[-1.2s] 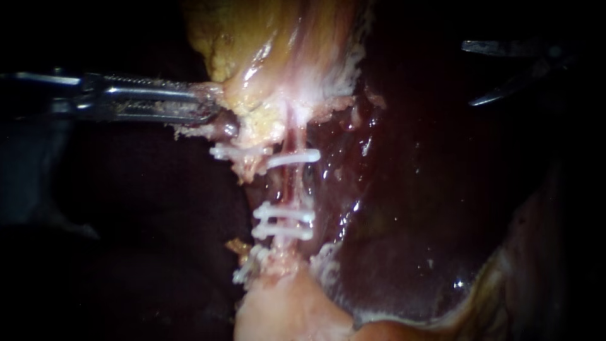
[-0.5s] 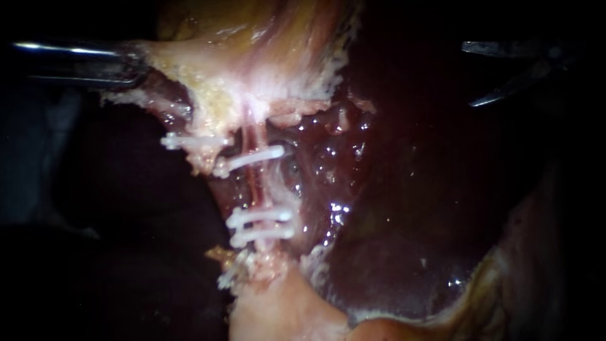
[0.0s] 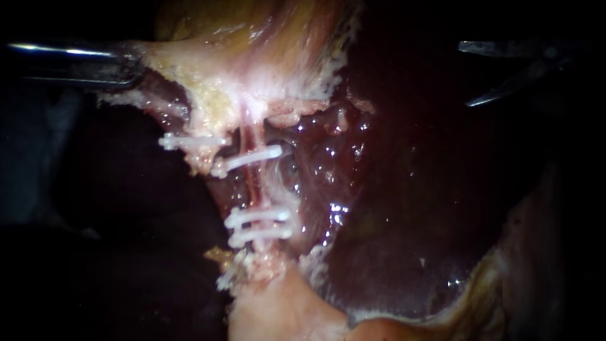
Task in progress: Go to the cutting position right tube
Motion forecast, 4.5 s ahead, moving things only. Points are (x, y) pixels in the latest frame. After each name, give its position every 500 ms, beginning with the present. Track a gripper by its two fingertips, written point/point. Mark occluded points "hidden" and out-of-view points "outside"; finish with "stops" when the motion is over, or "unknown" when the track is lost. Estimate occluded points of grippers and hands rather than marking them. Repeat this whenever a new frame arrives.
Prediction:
right gripper: (459, 45)/(466, 105) (422, 73)/(427, 133) (371, 108)/(374, 164) (321, 143)/(322, 194) (270, 178)/(269, 225) (265, 176)/(262, 223) (251, 176)/(246, 223) (228, 179)/(230, 226) (200, 183)/(206, 228) (186, 194)/(195, 240)

